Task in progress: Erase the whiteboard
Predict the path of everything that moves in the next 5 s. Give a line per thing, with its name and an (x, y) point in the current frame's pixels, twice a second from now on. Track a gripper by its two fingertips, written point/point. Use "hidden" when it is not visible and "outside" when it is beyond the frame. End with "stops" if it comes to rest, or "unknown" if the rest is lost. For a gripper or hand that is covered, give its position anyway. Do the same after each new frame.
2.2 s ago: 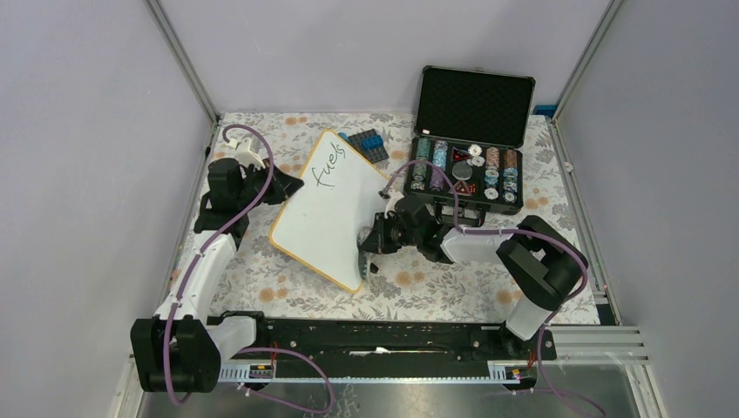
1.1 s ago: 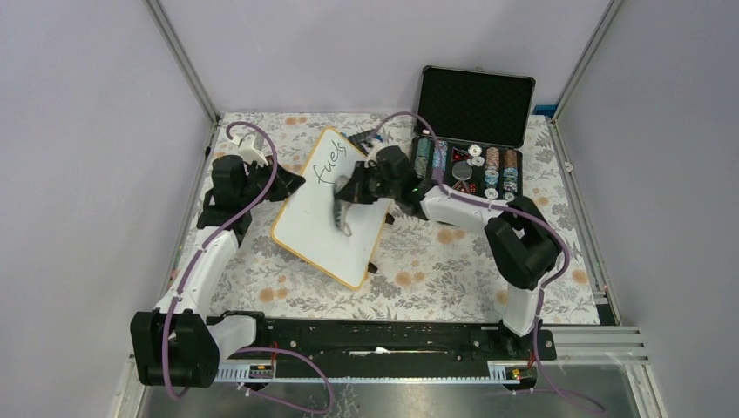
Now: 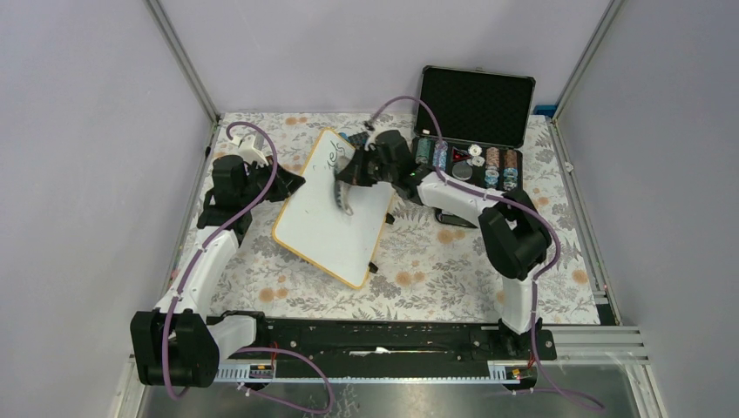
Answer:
silver-grey sponge: (343, 187) (332, 172) (330, 170) (355, 172) (324, 157) (354, 166) (337, 151) (359, 161) (342, 151) (324, 143) (347, 155)
robot's right gripper: (339, 177)/(340, 177) (334, 169)/(335, 169) (314, 158)/(314, 158) (360, 168)/(361, 168) (307, 144)/(307, 144) (361, 162)/(361, 162) (333, 143)/(334, 143) (352, 155)/(352, 155) (350, 151)/(351, 151) (312, 137)/(313, 137) (347, 149)/(348, 149)

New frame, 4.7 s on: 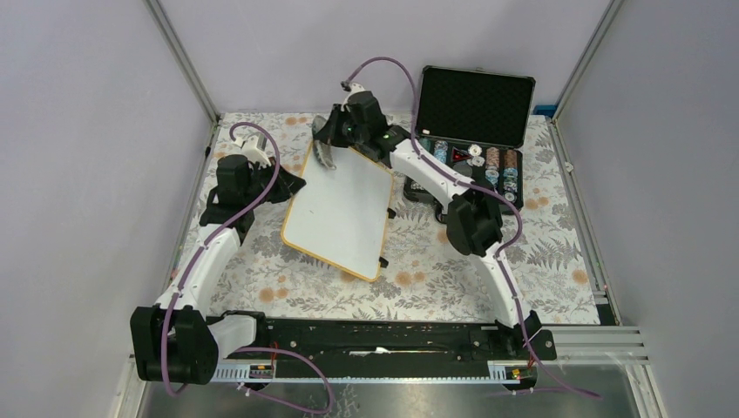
silver-grey sponge: (322, 143) (369, 165) (357, 171) (379, 190) (366, 202) (354, 219) (358, 233) (357, 256) (357, 282) (348, 282) (336, 278)
robot's right gripper: (318, 138)/(319, 138) (366, 160)/(367, 161) (350, 167)/(350, 167) (374, 184)/(374, 184) (361, 197)/(362, 197) (343, 214)/(344, 214) (353, 228)/(354, 228) (308, 251)/(309, 250) (339, 273)/(339, 273) (347, 280)/(348, 280) (303, 264)/(303, 263)

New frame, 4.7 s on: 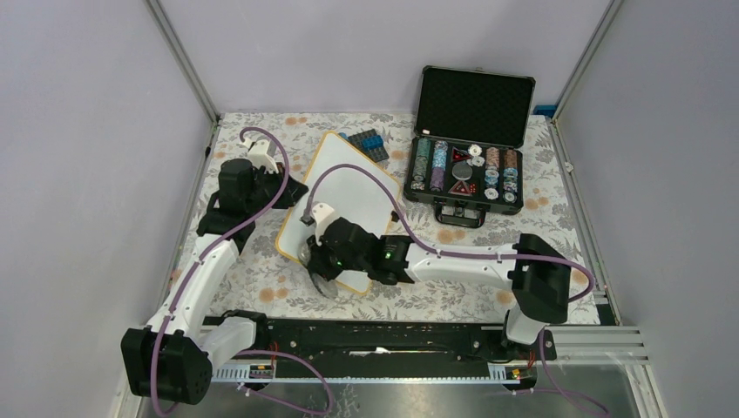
silver-grey sponge: (318, 269) (353, 286) (366, 291) (309, 255) (353, 274) (323, 253) (350, 267) (352, 268) (347, 270) (378, 281) (422, 263)
robot's left gripper: (304, 188)/(306, 188) (304, 189)/(306, 189) (305, 188)/(307, 188) (304, 191)/(306, 191) (303, 191)/(306, 191) (303, 190)/(306, 190) (303, 191)/(305, 191) (304, 188)/(306, 188) (303, 190)/(306, 190) (304, 189)/(307, 189) (297, 204)/(321, 205)
robot's right gripper: (309, 266)/(309, 265) (330, 277)/(331, 276) (364, 289)/(364, 288) (293, 248)/(293, 247) (358, 277)/(359, 277) (308, 245)/(309, 245) (354, 264)/(355, 264) (359, 272)/(360, 272) (334, 264)/(335, 264) (370, 283)/(371, 282) (416, 236)/(417, 236)

